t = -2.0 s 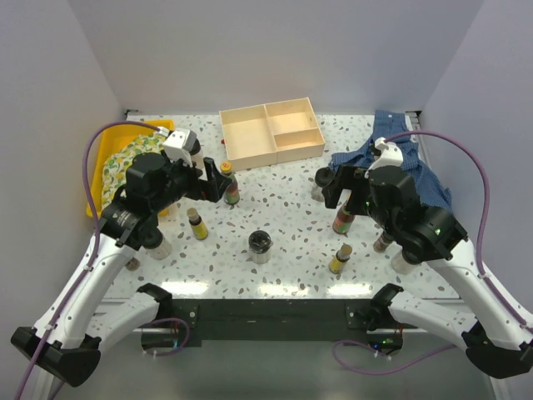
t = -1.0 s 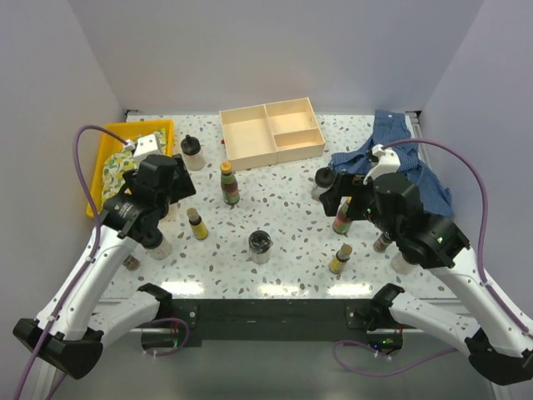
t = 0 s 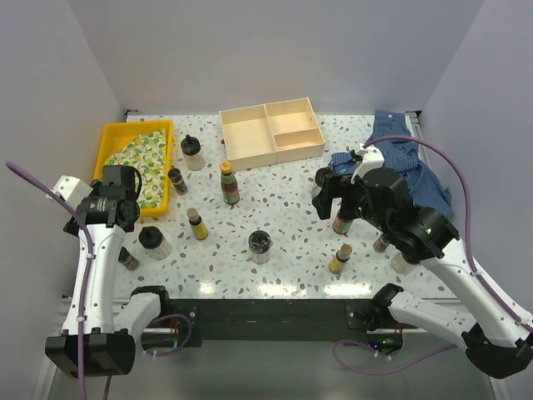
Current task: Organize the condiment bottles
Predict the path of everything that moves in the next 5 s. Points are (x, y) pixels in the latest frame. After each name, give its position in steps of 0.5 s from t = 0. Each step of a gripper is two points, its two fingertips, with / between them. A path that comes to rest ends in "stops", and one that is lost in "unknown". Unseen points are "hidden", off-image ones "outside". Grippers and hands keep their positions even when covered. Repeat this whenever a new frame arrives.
small black-capped brown spice jar: (128, 259) (128, 259) (128, 259) (127, 260) hidden hidden (247, 123) (280, 135) hidden hidden hidden
robot's left gripper: (94, 239)/(110, 211) (103, 257)/(112, 235) (113, 263)/(122, 242) (118, 264)/(123, 251) (92, 225)/(98, 210) (131, 141)/(144, 132) (245, 113)/(259, 115) (270, 128)/(282, 132) (278, 124)/(289, 129) (277, 130)/(288, 135) (275, 136)/(290, 144)
robot's right gripper: (314, 200)/(345, 195) (314, 204)/(344, 199) (313, 205)/(343, 200) (313, 205)/(343, 200) (315, 205)/(344, 200) (319, 205)/(348, 200) (321, 204)/(350, 199) (325, 207)/(353, 202) stops

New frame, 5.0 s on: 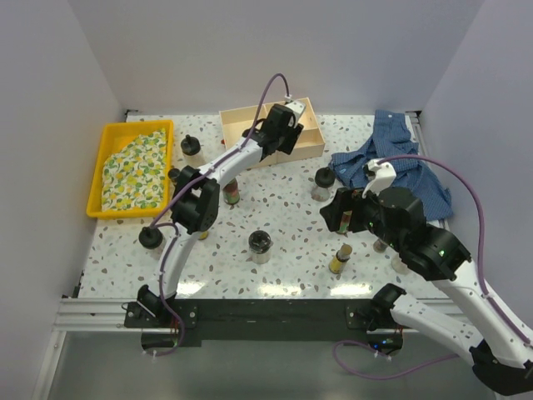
small black-capped brown spice jar: (384, 241) (384, 241) (384, 241) (384, 241) (384, 241) (384, 241) (384, 241) (384, 240) (385, 237) (382, 165) (320, 139)
robot's left gripper: (275, 136)/(290, 144) (273, 133)/(292, 143) (253, 110)/(281, 118) (221, 166)/(248, 178) (185, 172)/(218, 183) (173, 179)/(207, 187) (164, 180)/(198, 185) stops
robot's right gripper: (322, 209)/(350, 204) (323, 210)/(352, 205) (325, 210)/(355, 210) (350, 198)/(380, 208) (379, 210)/(404, 223) (380, 220)/(398, 231) (384, 224)/(400, 235) (380, 228)/(396, 239) (386, 227)/(398, 235) (386, 157)/(401, 163) (314, 130)/(327, 129)

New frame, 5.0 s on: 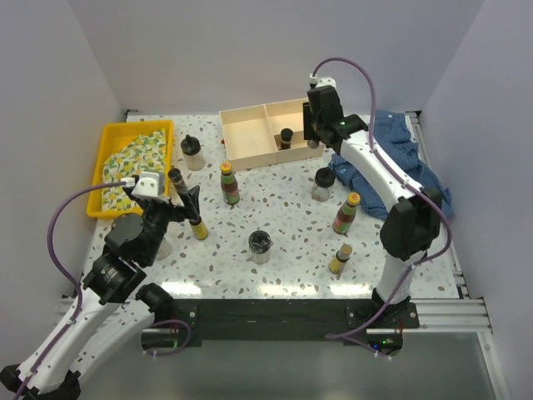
small black-capped brown spice jar: (314, 138) (306, 138) (303, 139) stops
robot's left gripper: (164, 180)/(198, 185) (163, 182)/(197, 186) (162, 182)/(196, 186) (162, 182)/(197, 186) (162, 182)/(197, 186) (162, 182)/(196, 185) (160, 182)/(195, 185) (171, 171)/(205, 172) (150, 158)/(178, 153) (161, 177)/(182, 173) (168, 178)/(180, 177)
robot's right gripper: (312, 130)/(325, 129) (300, 132)/(313, 130) (294, 128)/(306, 126) (292, 134)/(304, 132) (295, 135)/(308, 133) (292, 137)/(311, 135) (296, 127)/(316, 126) (299, 161)/(327, 159) (310, 168)/(337, 163) stops

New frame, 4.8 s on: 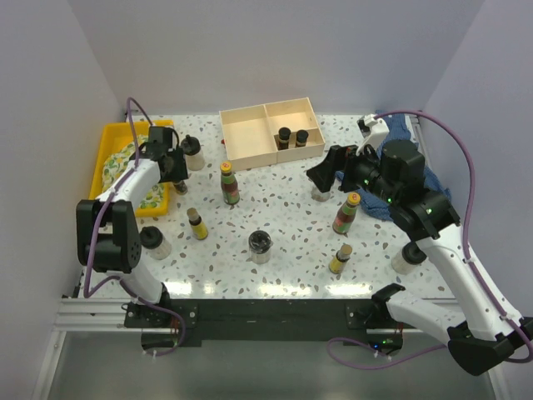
small black-capped dark spice jar: (177, 181) (181, 162) (207, 135) (263, 149) (278, 175) (280, 193) stops
robot's left gripper: (166, 180)/(183, 177) (167, 175)/(180, 173) (194, 128)/(209, 129) (252, 136)/(266, 140) (276, 176)/(288, 181) (273, 187)/(285, 193) (267, 169)/(294, 179) (223, 164)/(254, 176) (192, 181)/(224, 190) stops
robot's right gripper: (309, 171)/(336, 165) (309, 172)/(336, 166) (311, 174)/(338, 167) (327, 175)/(356, 171) (339, 177)/(370, 175) (335, 177)/(366, 176) (325, 178)/(353, 177) (301, 166)/(324, 167) (264, 184)/(287, 180) (266, 185)/(287, 179) (268, 187)/(287, 181)

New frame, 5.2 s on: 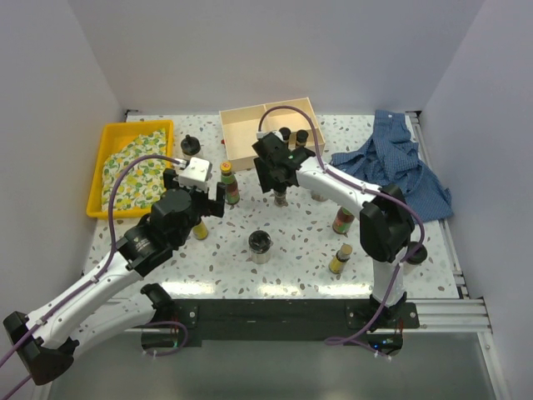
small black-capped dark spice jar: (280, 193) (280, 193) (290, 167) (325, 125) (320, 131) (316, 136) stops
robot's right gripper: (269, 187)/(286, 181) (275, 190)/(287, 187) (281, 159)/(294, 155) (323, 118)/(336, 117) (316, 125)/(328, 124) (312, 133)/(324, 132) (309, 134)/(326, 133) (314, 132)/(333, 132) (334, 149)/(366, 153) (349, 187)/(376, 191) (345, 193)/(363, 195)

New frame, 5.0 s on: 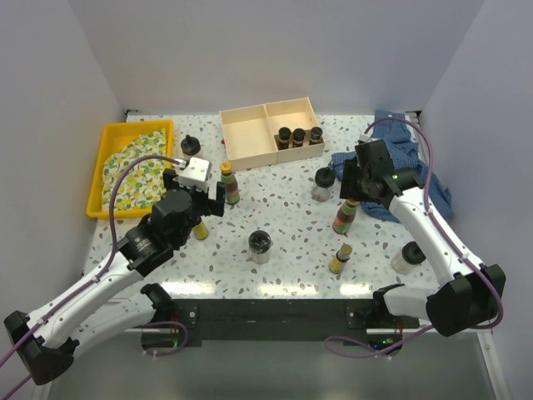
yellow-capped red sauce bottle: (346, 213) (346, 213) (344, 213) (328, 217) (309, 204) (302, 201) (302, 201) (302, 201) (304, 202) (294, 174) (287, 128)
robot's right gripper: (344, 194)/(364, 195) (346, 193)/(364, 195) (344, 198)/(355, 199) (323, 204)/(334, 203) (299, 182)/(309, 180) (290, 181)/(310, 176) (293, 183)/(313, 178) (295, 186)/(311, 182) (299, 184)/(309, 182) (289, 152)/(300, 149) (277, 97)/(288, 94)

